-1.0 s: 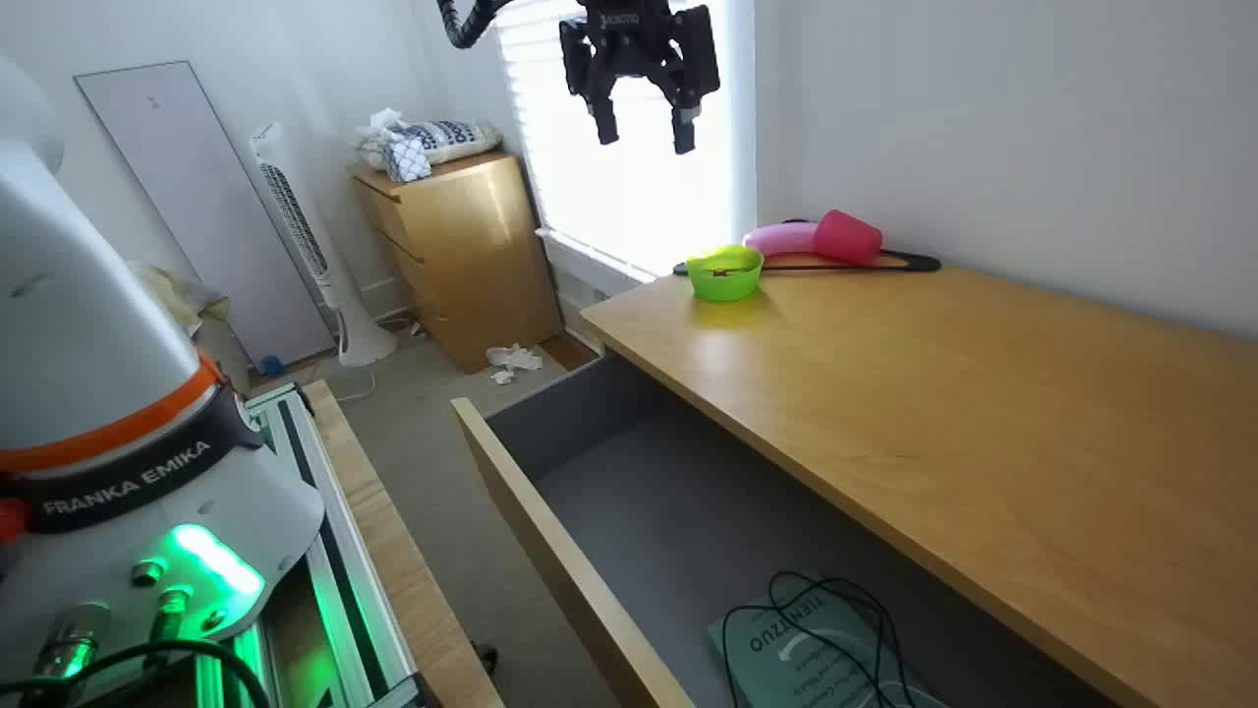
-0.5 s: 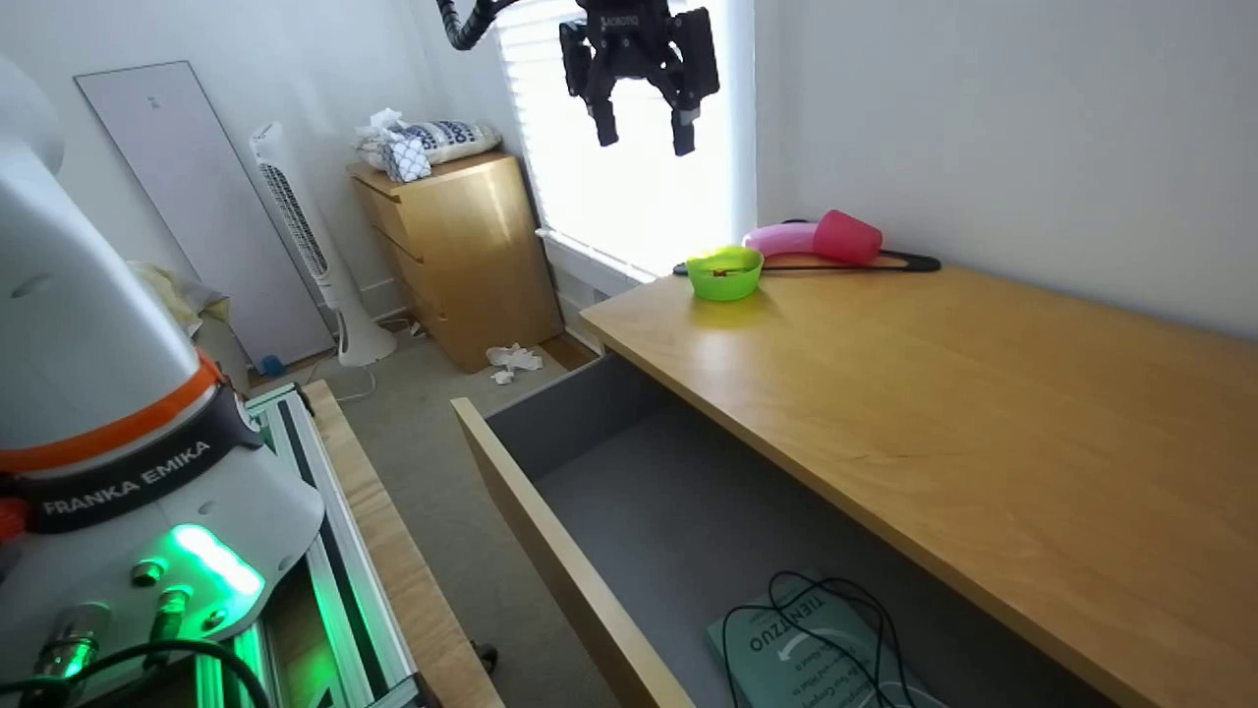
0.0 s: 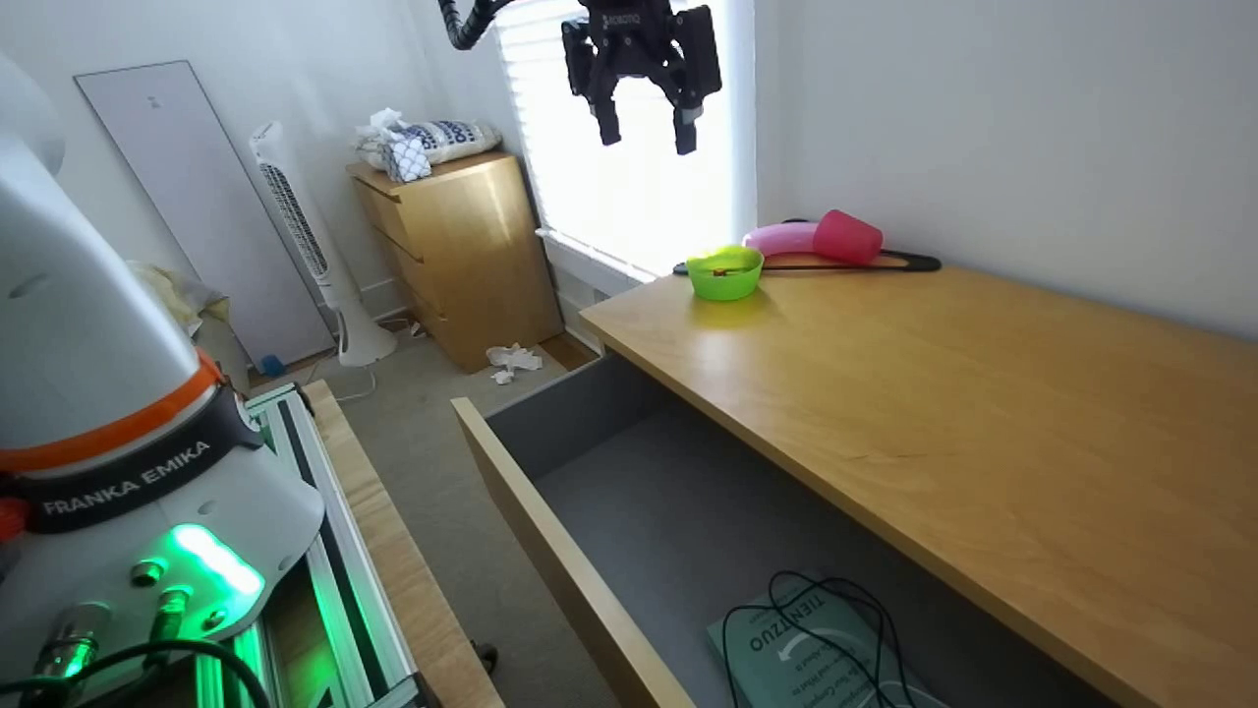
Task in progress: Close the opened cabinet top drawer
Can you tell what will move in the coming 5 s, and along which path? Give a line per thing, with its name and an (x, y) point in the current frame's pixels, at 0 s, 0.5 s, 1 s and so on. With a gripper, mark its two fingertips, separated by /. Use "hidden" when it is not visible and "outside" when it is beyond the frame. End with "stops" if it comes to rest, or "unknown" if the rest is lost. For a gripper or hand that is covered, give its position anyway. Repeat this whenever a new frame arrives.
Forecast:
wooden drawer with gray interior: (712, 562) (712, 562) (712, 562) (712, 562) (712, 562) (712, 562) (712, 562) (712, 562) (712, 562) (717, 561) (748, 550)
gripper: (686, 154)/(615, 147) (705, 237)/(646, 219) (692, 419)/(670, 357) (683, 632)/(693, 516) outside/(727, 655) outside/(733, 657) outside outside outside outside outside

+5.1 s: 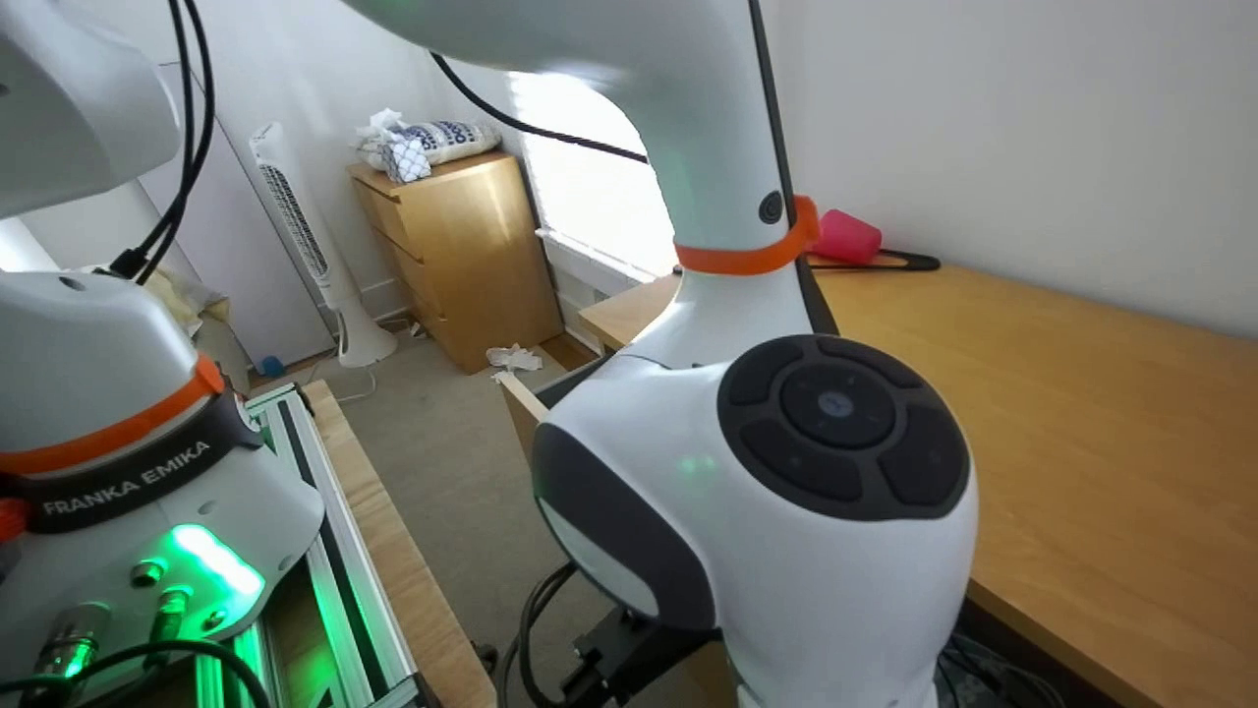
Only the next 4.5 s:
wooden drawer with gray interior: (753, 549) (793, 536) (806, 532) (817, 529) (827, 527) stops
gripper: outside (862, 674)/(863, 673) (869, 634)/(869, 633) (864, 627)/(865, 626) (858, 609)/(858, 608) (845, 613)/(845, 613) (804, 625)/(804, 624) (782, 586)/(776, 533) (789, 394)/(749, 336) (822, 195)/(756, 171)

